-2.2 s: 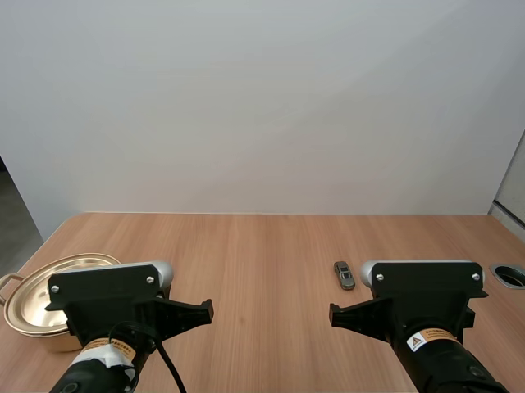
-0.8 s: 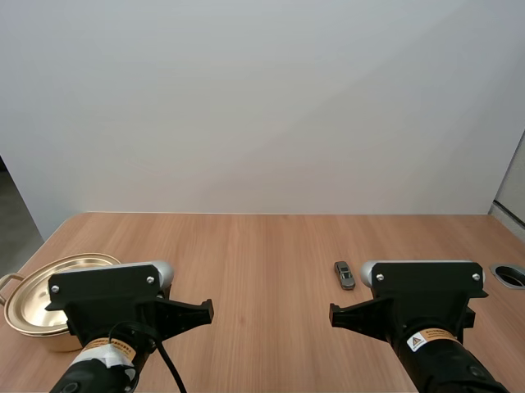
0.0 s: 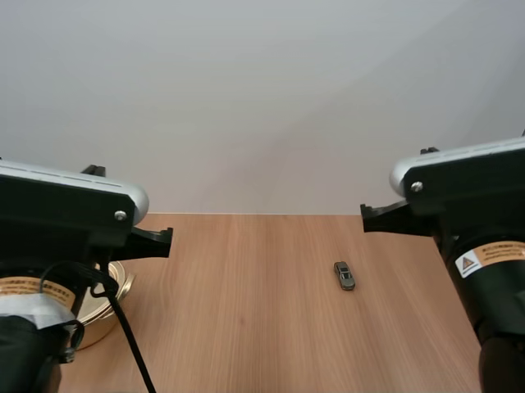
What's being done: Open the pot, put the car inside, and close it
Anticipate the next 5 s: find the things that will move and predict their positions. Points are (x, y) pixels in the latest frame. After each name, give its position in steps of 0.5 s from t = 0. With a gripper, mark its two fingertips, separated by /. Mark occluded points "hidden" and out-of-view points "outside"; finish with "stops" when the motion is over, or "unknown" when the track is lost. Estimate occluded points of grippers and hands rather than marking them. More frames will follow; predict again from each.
gold pot lid with black knob: (65, 294) (65, 294) (65, 294) (65, 294) (65, 294) (65, 294) (65, 294) (73, 239) (87, 148) (74, 58) (71, 8)
robot's left gripper: (94, 176)/(94, 176) outside (30, 154)/(30, 154) (76, 202)/(76, 202) (51, 217)/(101, 219) (32, 258)/(87, 257) (42, 277)/(88, 274) (62, 264)/(80, 263) (74, 135)/(94, 136) (50, 15)/(76, 22) outside
robot's right gripper: (431, 157)/(431, 157) (386, 150)/(386, 150) (353, 217)/(353, 217) (352, 200)/(352, 200) (343, 194)/(343, 194) (343, 199)/(343, 199) (343, 199)/(343, 199) (354, 200)/(354, 200) (345, 217)/(381, 211) (336, 255)/(368, 250) (333, 272)/(348, 269)

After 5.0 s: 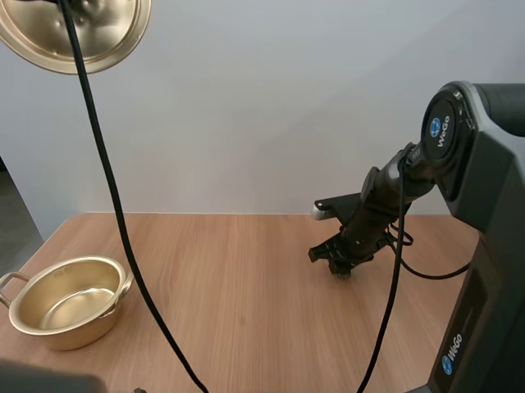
gold pot lid with black knob: (71, 8) hidden hidden hidden hidden hidden (72, 290) stops
dark gray toy car: (341, 266) (225, 215) (103, 257) (85, 301) hidden hidden hidden hidden hidden hidden hidden
robot's left gripper: outside outside outside outside outside/(11, 11) (47, 222)/(68, 222) (66, 280)/(85, 279) (24, 201)/(76, 200) (134, 136)/(134, 136) (151, 229)/(151, 229) (158, 265)/(158, 265)
robot's right gripper: (333, 272)/(348, 269) (224, 206)/(237, 199) (93, 239)/(107, 228) (65, 287)/(85, 264) (122, 234)/(123, 233) (247, 144)/(247, 144) (298, 93)/(298, 93) (340, 61)/(340, 61) (369, 78)/(369, 78) (385, 166)/(385, 166) (369, 294)/(369, 294)

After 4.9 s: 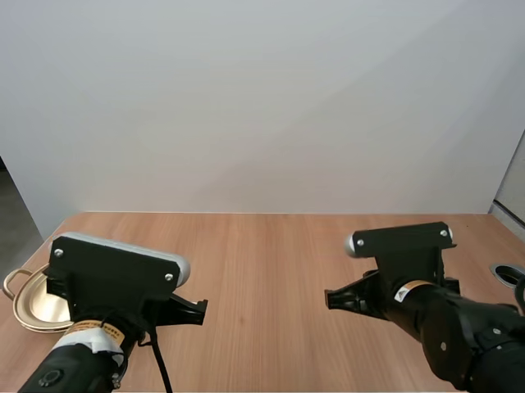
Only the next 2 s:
robot's left gripper: (156, 258)/(156, 258) (161, 280)/(161, 280) stops
robot's right gripper: (371, 279)/(371, 279) (374, 287)/(374, 287) (371, 289)/(371, 289) stops

